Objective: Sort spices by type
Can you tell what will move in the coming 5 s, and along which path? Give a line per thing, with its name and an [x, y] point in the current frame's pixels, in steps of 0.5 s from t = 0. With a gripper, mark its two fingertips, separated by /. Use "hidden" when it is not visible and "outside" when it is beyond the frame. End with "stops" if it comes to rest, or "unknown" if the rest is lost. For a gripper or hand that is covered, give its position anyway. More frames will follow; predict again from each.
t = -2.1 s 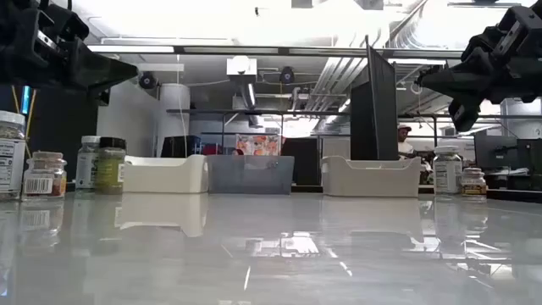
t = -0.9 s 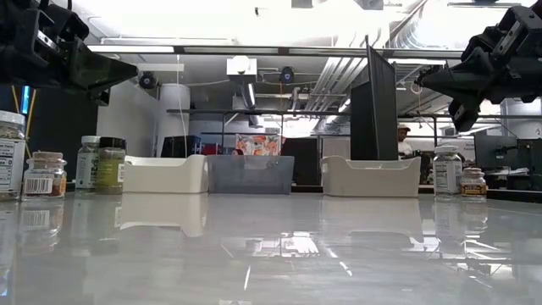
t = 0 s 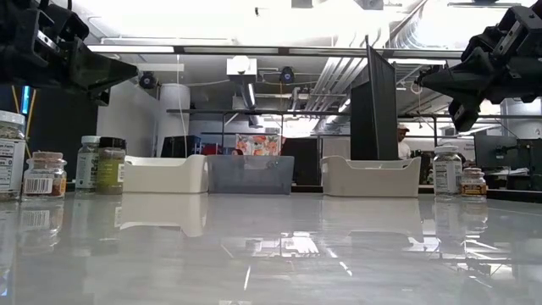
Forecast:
black-lidded spice jar with green label: [111, 165] [111, 165] [111, 165] [111, 165] [111, 165] [111, 165] [111, 165] [118, 150] [126, 135] [132, 141] [139, 153]
robot's left gripper: [138, 72]/[138, 72] [138, 41]/[138, 41] outside [121, 76]/[121, 76] [138, 113]/[139, 113] [120, 131]/[123, 128] [113, 140]/[105, 134] [106, 152]/[92, 149] [109, 131]/[102, 127] [145, 112]/[149, 112] [139, 148]/[143, 150]

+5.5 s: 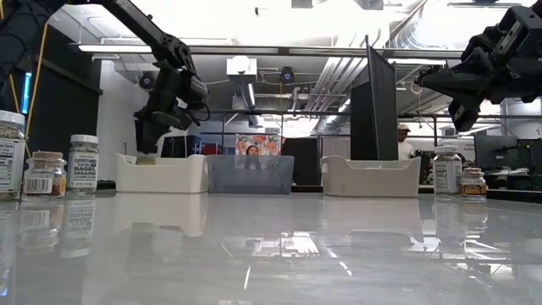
robot's left gripper: [139, 150]/[145, 153] [154, 133]/[161, 135] [228, 93]/[236, 82] outside outside outside outside outside outside outside outside
robot's right gripper: [423, 85]/[423, 85] [423, 85]/[423, 85] [423, 85]/[423, 85] [418, 85]/[418, 85] [414, 68]/[414, 68] [417, 51]/[417, 51] [383, 22]/[382, 33] [314, 35]/[315, 64] stops

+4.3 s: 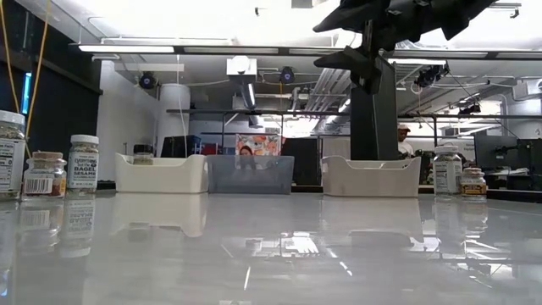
black-lidded spice jar with green label: hidden hidden hidden hidden hidden hidden hidden hidden [164, 82] [174, 135] [167, 162]
robot's left gripper: outside outside outside outside outside outside outside outside [147, 56]/[155, 55] [171, 132]/[180, 133] [162, 149]/[174, 150]
robot's right gripper: [314, 32]/[315, 64] [314, 33]/[315, 64] [313, 36]/[315, 66] [313, 36]/[314, 67] [313, 38]/[315, 68] [315, 45]/[318, 74] [316, 45]/[318, 74] [319, 12]/[317, 46] [316, 13]/[316, 46] [307, 37]/[314, 64] [307, 42]/[314, 67]

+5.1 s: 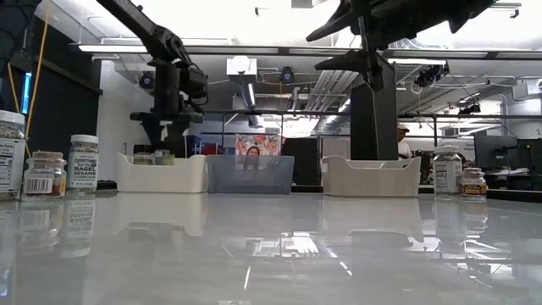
robot's left gripper: [159, 153]/[171, 154] [163, 155]/[177, 155] [163, 155]/[182, 155] [181, 131]/[199, 129] [196, 137]/[202, 137] [194, 144]/[194, 144] [179, 143]/[179, 143] [181, 141]/[181, 141] [183, 148]/[183, 148] [175, 150]/[175, 150] [175, 148]/[175, 148]

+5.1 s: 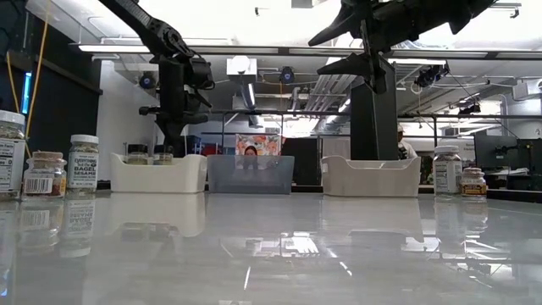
white-lidded seasoning jar: [447, 172] [447, 172] [447, 172] [447, 172] [447, 172] [447, 172] [447, 172] [447, 172] [452, 172] [457, 172] [438, 150]
small spice jar with orange label: [473, 183] [473, 183] [473, 183] [473, 183] [473, 183] [473, 183] [473, 183] [473, 183] [477, 183] [482, 183] [484, 183]
robot's left gripper: [175, 148]/[175, 148] [170, 148]/[170, 148] [177, 136]/[177, 136] [218, 87]/[218, 87] [223, 56]/[223, 56] [223, 54]/[223, 54] [223, 54]/[223, 54] [222, 51]/[222, 51] stops
robot's right gripper: [309, 46]/[317, 72] [309, 47]/[317, 72] [309, 47]/[317, 72] [322, 19]/[327, 43] [410, 101]/[427, 102] [427, 133]/[442, 132] [418, 142]/[444, 140] [429, 139]/[459, 135] [441, 158]/[472, 155] [446, 166]/[473, 164] [431, 154]/[452, 153]

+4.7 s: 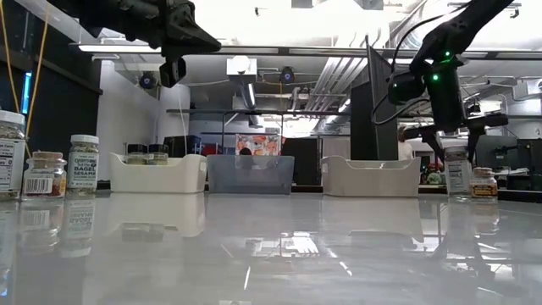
white-lidded seasoning jar: [458, 172] [424, 136] [391, 147] [381, 163] [383, 167] [387, 166] [390, 164] [389, 169] stops
robot's right gripper: [447, 166]/[469, 164] [412, 126]/[430, 124] [375, 135]/[391, 136] [369, 161]/[386, 160] [370, 162]/[387, 161] [375, 163]/[393, 161] [378, 156]/[396, 155] [377, 155]/[400, 152] [372, 131]/[393, 133] [393, 143]/[394, 143] [396, 160]/[396, 160]

